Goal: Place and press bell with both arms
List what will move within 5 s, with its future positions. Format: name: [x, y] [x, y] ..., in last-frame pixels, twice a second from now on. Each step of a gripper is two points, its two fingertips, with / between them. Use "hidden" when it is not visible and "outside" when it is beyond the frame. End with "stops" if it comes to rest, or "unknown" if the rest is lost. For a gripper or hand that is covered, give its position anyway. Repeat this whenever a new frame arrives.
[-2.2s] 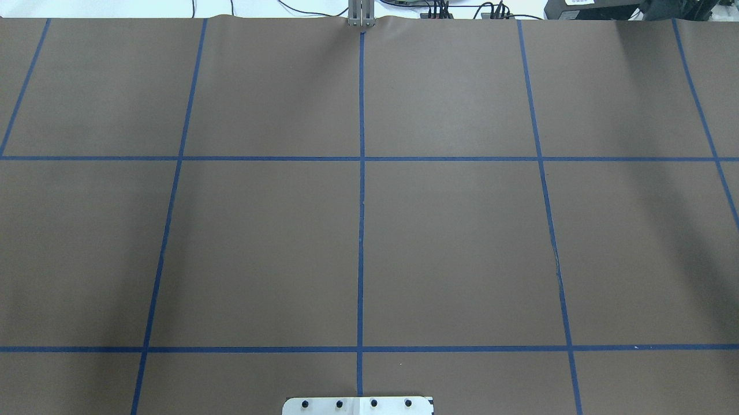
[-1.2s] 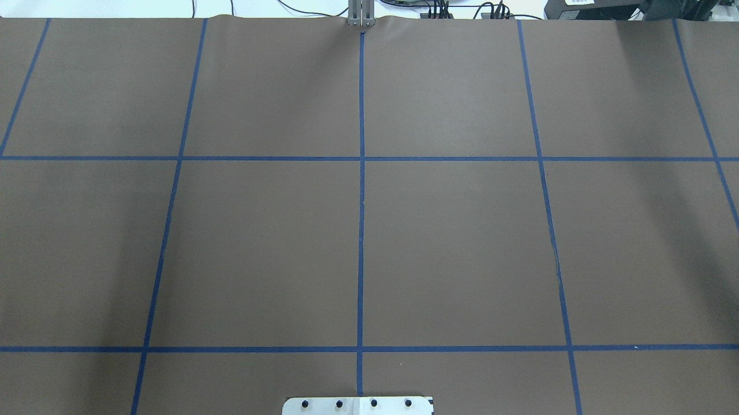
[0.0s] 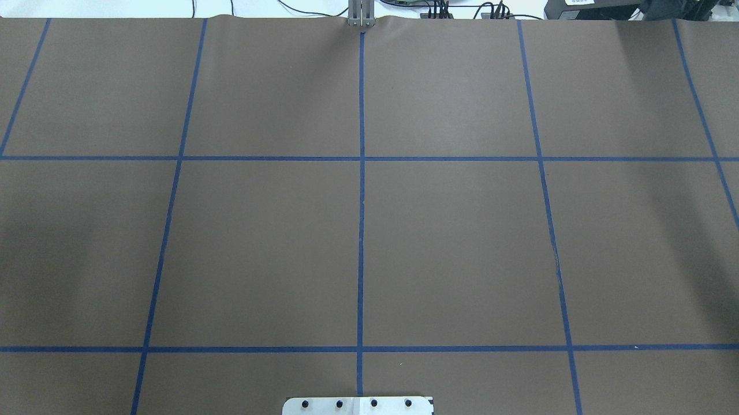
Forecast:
robot's left gripper: outside outside outside outside outside outside outside outside outside outside/[13, 264] [124, 215]/[158, 213]

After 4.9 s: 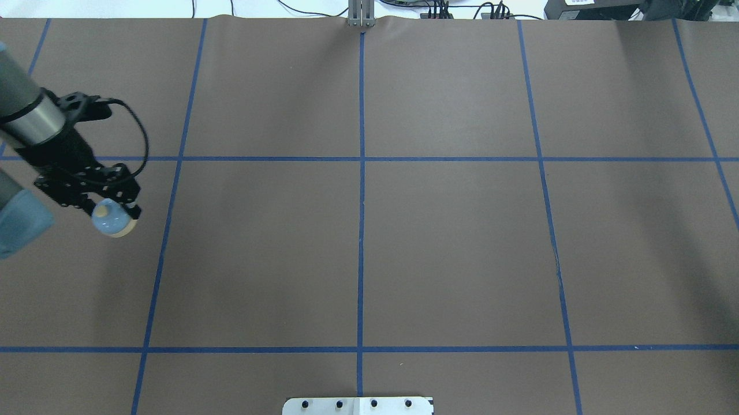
light blue bell: [113, 218] [264, 196] [329, 197] [357, 201] [361, 208] [363, 214] stops
robot's left gripper: [104, 219]/[138, 217] [248, 199]/[282, 195] [328, 198]/[359, 193] [343, 203]/[372, 198] [346, 209]/[375, 205] [345, 214]/[376, 211] [346, 203]/[387, 196] [320, 181]/[363, 172] [251, 193]/[296, 185] [214, 194]/[259, 188] [205, 194]/[250, 188]
robot's right gripper: outside outside outside outside outside outside outside [661, 134]/[703, 125] [510, 146]/[554, 146] [391, 187]/[404, 189] [366, 202]/[366, 202]

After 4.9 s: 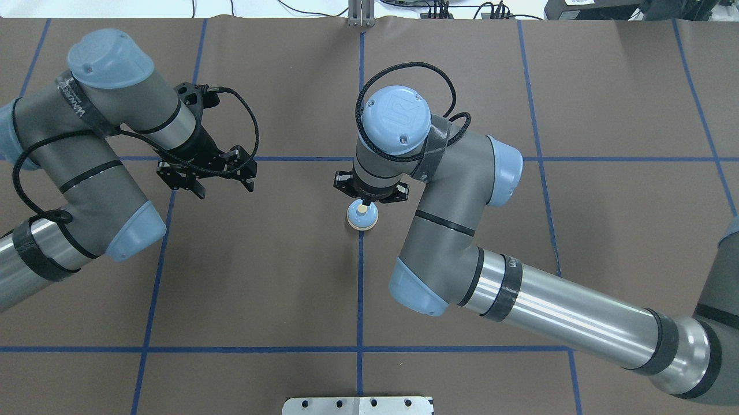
robot's left gripper: [206, 194]/[250, 188] [205, 194]/[249, 188] [202, 195]/[246, 189] [200, 196]/[244, 190] [200, 196]/[245, 189] [176, 199]/[221, 194] [79, 198]/[124, 202] outside outside outside outside
robot's right gripper: [368, 201]/[368, 201] [365, 206]/[365, 206] [365, 213]/[365, 213] [366, 216]/[366, 216] [367, 206]/[367, 206] [460, 193]/[460, 193] [615, 169]/[615, 169] outside outside outside outside

